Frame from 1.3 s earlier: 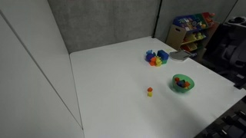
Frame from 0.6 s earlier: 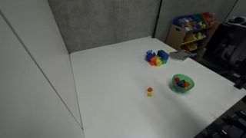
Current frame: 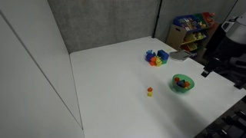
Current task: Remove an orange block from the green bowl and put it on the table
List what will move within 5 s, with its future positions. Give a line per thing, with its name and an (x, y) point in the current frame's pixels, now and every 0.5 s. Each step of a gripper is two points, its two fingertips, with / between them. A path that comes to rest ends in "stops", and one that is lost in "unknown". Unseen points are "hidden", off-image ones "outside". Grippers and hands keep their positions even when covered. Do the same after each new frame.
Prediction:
gripper: (215, 70)/(204, 76) (200, 69)/(189, 73) (191, 72)/(182, 76) (189, 75)/(180, 78) (191, 77)/(182, 81) (187, 79)/(179, 83) (186, 80)/(179, 84) (185, 78)/(177, 82) (183, 77)/(175, 80) (181, 79)/(175, 81) (178, 79)/(175, 80)

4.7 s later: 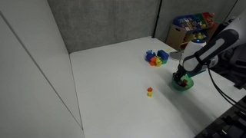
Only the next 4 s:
red-orange block: (176, 80) (175, 78) (173, 76) (168, 81) (162, 91) (157, 96) (153, 102) stops
gripper: (179, 79)/(175, 81) (177, 77)/(174, 78) (176, 75)/(173, 76) (172, 80)/(169, 81) (164, 90)/(161, 92) (161, 92)/(158, 95) (167, 85)/(159, 91) (181, 74)/(171, 79) (200, 61)/(188, 66)

